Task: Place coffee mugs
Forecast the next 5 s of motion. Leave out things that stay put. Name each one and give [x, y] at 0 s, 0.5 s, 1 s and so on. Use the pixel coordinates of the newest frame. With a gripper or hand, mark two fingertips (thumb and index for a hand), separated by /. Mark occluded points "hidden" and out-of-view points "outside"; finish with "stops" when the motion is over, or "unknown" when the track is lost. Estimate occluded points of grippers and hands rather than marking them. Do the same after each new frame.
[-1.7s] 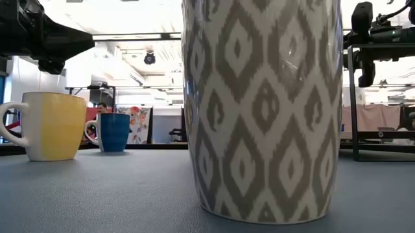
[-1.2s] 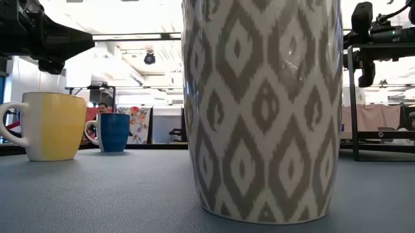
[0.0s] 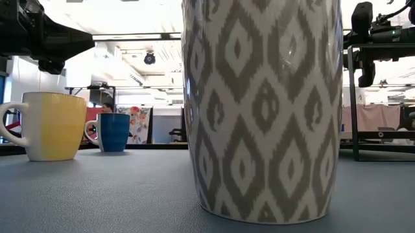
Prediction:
human hand: outside outside outside outside outside outside outside outside [42, 72]/[48, 74] [69, 69]/[78, 60] [57, 75]/[64, 68]
robot's right gripper: [319, 59]/[321, 66] [319, 59]/[321, 66] [319, 59]/[321, 66] [319, 59]/[321, 66] [319, 59]/[321, 66] [319, 59]/[321, 66] [319, 54]/[321, 61] [319, 52]/[321, 60] [318, 50]/[320, 57] [314, 42]/[317, 49] [304, 56]/[309, 61]

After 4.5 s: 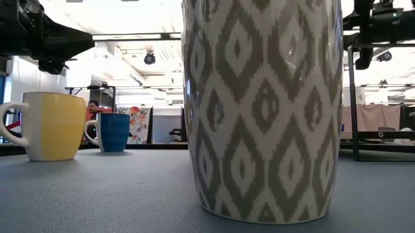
human hand: [69, 69]/[78, 60] [57, 75]/[64, 68] [44, 80]/[50, 77] [48, 81]/[56, 79] [55, 83]/[65, 81] [68, 90]/[77, 85] [67, 95]/[73, 92] outside outside outside outside
robot's right gripper: [314, 42]/[317, 49] [304, 56]/[309, 61] [305, 61]/[310, 65] [292, 54]/[298, 60] [304, 23]/[309, 30] outside/[367, 7] outside outside outside outside outside

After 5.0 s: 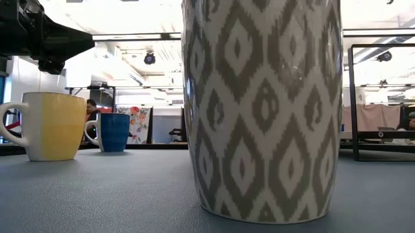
red and white patterned mug: hidden hidden hidden hidden hidden [403, 60] hidden hidden hidden [326, 104] [326, 108]
robot's right gripper: outside outside outside outside outside [392, 11]/[392, 11] [300, 15]/[300, 15] [304, 51]/[304, 51] [310, 71]/[310, 71] [319, 97]/[320, 97] [330, 107]/[330, 107]

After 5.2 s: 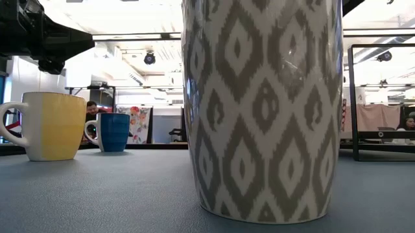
robot's right gripper: [324, 109]/[325, 109] [322, 109]/[324, 109] [323, 109]/[325, 108] [323, 109]/[324, 108] [320, 105]/[322, 105] [307, 94]/[309, 93] [273, 92]/[275, 93] [244, 90]/[245, 92] [226, 95]/[227, 96] [225, 101]/[229, 105] [229, 115]/[230, 116]

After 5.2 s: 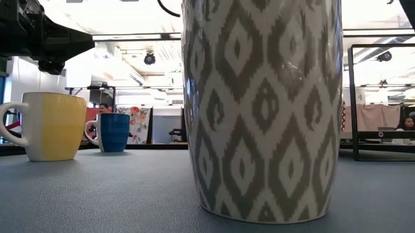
robot's right gripper: [232, 115]/[232, 115] [253, 113]/[253, 113] [257, 117]/[256, 117] [260, 114]/[258, 112] [271, 107]/[276, 107] [278, 112]/[285, 111] [280, 123]/[283, 122] [282, 116]/[282, 116] [295, 102]/[296, 102] [310, 102]/[310, 102] [309, 105]/[309, 105]

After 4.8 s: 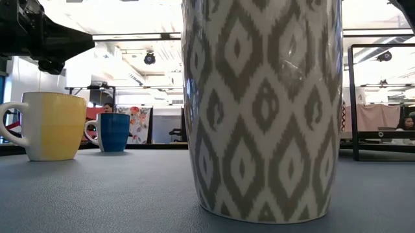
robot's right gripper: [314, 103]/[314, 103] [305, 106]/[305, 106] [308, 105]/[310, 104] [299, 91]/[301, 91] [290, 91]/[293, 90] [296, 102]/[300, 101] [300, 105]/[301, 105] [301, 106]/[301, 106] [299, 107]/[299, 107] stops

